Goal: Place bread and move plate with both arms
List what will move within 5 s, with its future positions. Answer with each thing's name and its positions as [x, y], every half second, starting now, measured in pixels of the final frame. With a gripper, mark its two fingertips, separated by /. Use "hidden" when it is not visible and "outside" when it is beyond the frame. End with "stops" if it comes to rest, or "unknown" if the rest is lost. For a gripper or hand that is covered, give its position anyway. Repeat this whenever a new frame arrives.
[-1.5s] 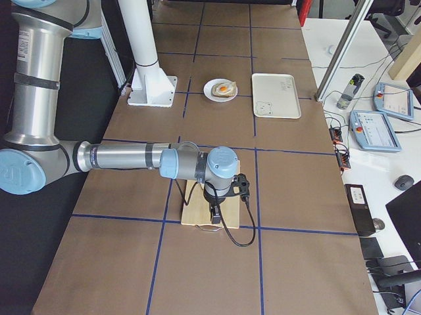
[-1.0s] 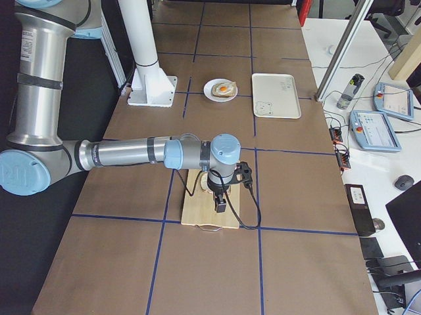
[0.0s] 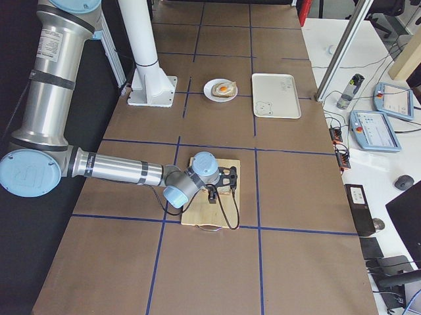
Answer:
plain bread slice: [216, 184] [216, 184] [216, 184] [216, 184] [216, 184] [216, 184] [219, 172] [226, 156] [242, 131] [246, 108] [230, 81]
robot's right gripper: [215, 180]/[215, 199] [214, 179]/[214, 195] [213, 181]/[213, 195] [212, 182]/[211, 196] [211, 186]/[211, 193] [211, 187]/[211, 189] [211, 177]/[211, 180] [218, 161]/[218, 162] [235, 128]/[234, 129] [234, 89]/[234, 91] [219, 80]/[219, 81]

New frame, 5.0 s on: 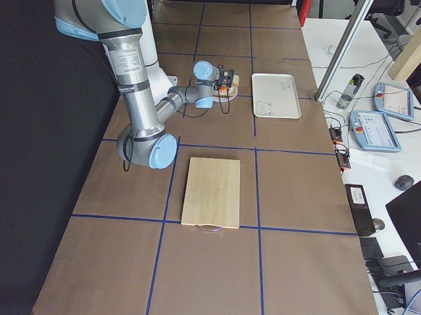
robot's left gripper: outside outside outside outside outside outside outside outside outside outside/[239, 2] [241, 11]/[239, 13]
robot's right gripper: [219, 80]/[219, 81] [215, 84]/[215, 85] [217, 84]/[217, 85] [218, 86]/[218, 87] [218, 88]/[218, 89] [221, 81]/[219, 92] [228, 82]/[226, 96] [240, 94]/[240, 108] [242, 126]/[247, 141] [225, 170]/[233, 189] [204, 198]/[210, 221]

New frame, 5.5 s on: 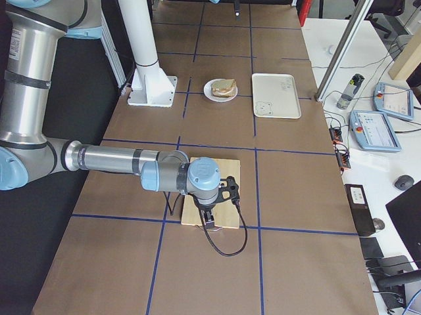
plain bread slice: [224, 85] [224, 85] [224, 85] [224, 85] [224, 85] [224, 85] [224, 85] [224, 85] [223, 83] [223, 82] [232, 76]
round white plate: [220, 91] [220, 91] [220, 91] [220, 91] [220, 91] [220, 91] [220, 91] [220, 90] [221, 89] [221, 88] [230, 83]
toast with fried egg: [224, 90] [224, 90] [224, 90] [224, 90] [224, 90] [224, 90] [224, 90] [224, 90] [224, 88] [224, 87] [233, 82]
robot's left gripper: [233, 30]/[234, 29] [228, 45]/[229, 43] [222, 63]/[224, 60] [222, 75]/[224, 71] [221, 79]/[223, 77] [221, 82]/[223, 80] [220, 84]/[221, 83] [220, 84]/[221, 84] [219, 85]/[219, 85] [218, 81]/[218, 81] [224, 76]/[224, 76]

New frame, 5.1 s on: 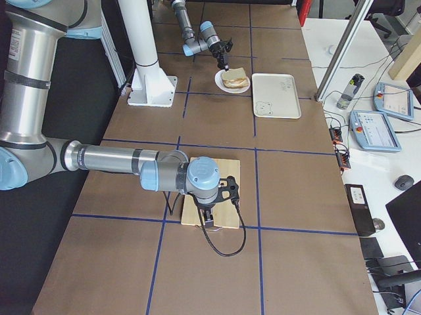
plain bread slice: [234, 75] [254, 73] [264, 77] [272, 82] [280, 86] stops
round white plate: [232, 81] [253, 80] [263, 83] [271, 88] [278, 92] stops
toast with fried egg: [236, 81] [256, 79] [266, 83] [274, 87] [281, 91] stops
robot's left gripper: [228, 74]/[229, 74] [249, 74]/[250, 74] [266, 80]/[266, 79] [269, 85]/[270, 85] [264, 81]/[270, 79] [252, 61]/[256, 64] [242, 35]/[239, 44] [241, 10]/[237, 18] outside/[229, 3] outside/[224, 3] outside/[222, 1]

